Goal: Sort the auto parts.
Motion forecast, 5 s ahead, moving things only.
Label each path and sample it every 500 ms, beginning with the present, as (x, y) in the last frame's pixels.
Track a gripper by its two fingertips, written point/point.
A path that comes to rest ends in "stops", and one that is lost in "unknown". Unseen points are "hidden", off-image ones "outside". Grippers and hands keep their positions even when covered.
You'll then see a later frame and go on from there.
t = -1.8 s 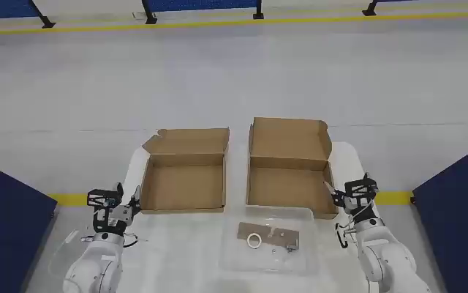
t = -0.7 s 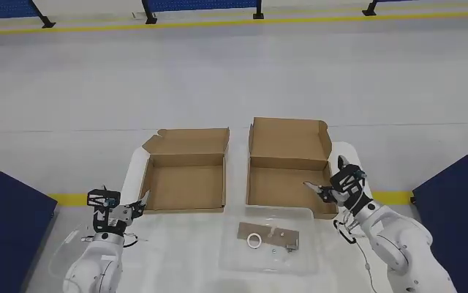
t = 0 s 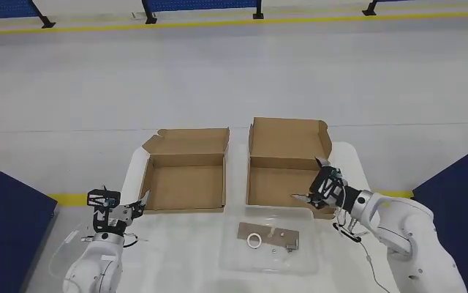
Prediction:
robot's right gripper: (291, 198)/(317, 157) (285, 203)/(304, 160) (280, 219)/(288, 172) (280, 225)/(286, 178) (279, 236)/(282, 189) (279, 240)/(281, 193) (287, 250)/(288, 203) (291, 258)/(290, 210) (290, 263)/(288, 215) (290, 266)/(289, 218) (291, 270)/(290, 224)

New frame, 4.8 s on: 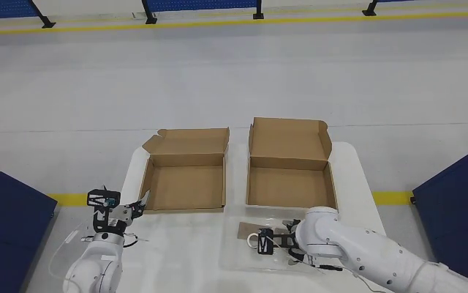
robot's right gripper: (291, 267)/(290, 220) (291, 271)/(290, 225) (292, 270)/(291, 232) (293, 264)/(293, 242) (293, 262)/(293, 242) (292, 259)/(292, 243) (291, 250)/(291, 246) (289, 246)/(289, 243) (288, 246)/(288, 242) (281, 244)/(281, 241) (280, 247)/(280, 243)

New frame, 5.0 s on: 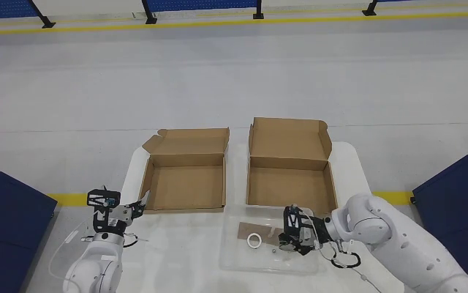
silver L-shaped metal part: (280, 240) (279, 235) (277, 231) (286, 221) (293, 218) (304, 223) (322, 216) (353, 196) (365, 195) (357, 207) (404, 213)
robot's right gripper: (280, 247)/(280, 243) (275, 242)/(274, 238) (272, 240)/(271, 237) (296, 213)/(294, 210) (302, 217)/(298, 214) (311, 225)/(304, 222) (333, 214)/(324, 211) (375, 185)/(364, 184) (355, 198)/(345, 196) (373, 201)/(362, 200) (419, 203)/(406, 201)

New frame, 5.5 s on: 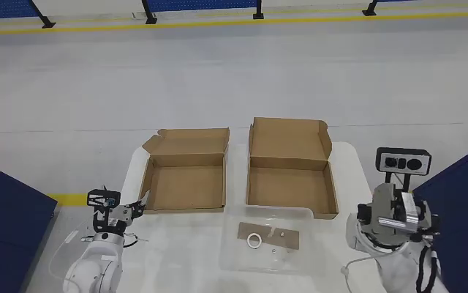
silver L-shaped metal part: (404, 218) (364, 218) (380, 217) (383, 218) (334, 216) (315, 224) (306, 214) (308, 208) (311, 204) hidden hidden
robot's right gripper: (419, 208)/(405, 207) (381, 211)/(370, 209) (397, 209)/(385, 207) (401, 209)/(388, 207) (350, 209)/(341, 207) (323, 222)/(319, 219) (304, 208)/(304, 206) (306, 206)/(308, 205) (313, 195)/(316, 195) (313, 187)/(316, 187) (306, 189)/(309, 188)

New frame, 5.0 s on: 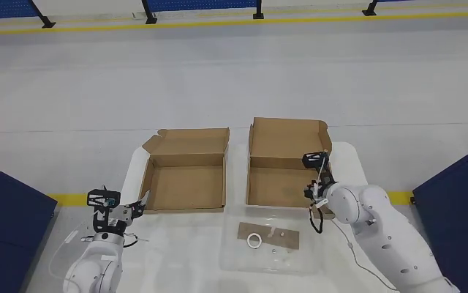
robot's right gripper: (306, 189)/(309, 188) (309, 181)/(312, 181) (309, 186)/(312, 186) (308, 190)/(311, 190) (305, 190)/(315, 191) (298, 182)/(326, 186) (295, 177)/(333, 181) (289, 174)/(326, 173) (276, 183)/(309, 167) (272, 192)/(301, 165) (273, 200)/(298, 168)

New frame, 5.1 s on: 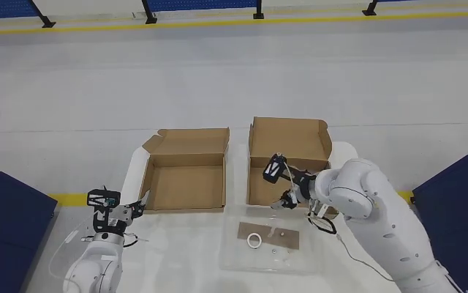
robot's right gripper: (271, 209)/(293, 172) (269, 231)/(283, 188) (270, 240)/(281, 195) (272, 253)/(280, 207) (275, 259)/(282, 214) (275, 260)/(282, 217) (274, 263)/(282, 220) (275, 262)/(285, 221) (274, 248)/(282, 226) (277, 246)/(283, 228) (278, 242)/(283, 228)

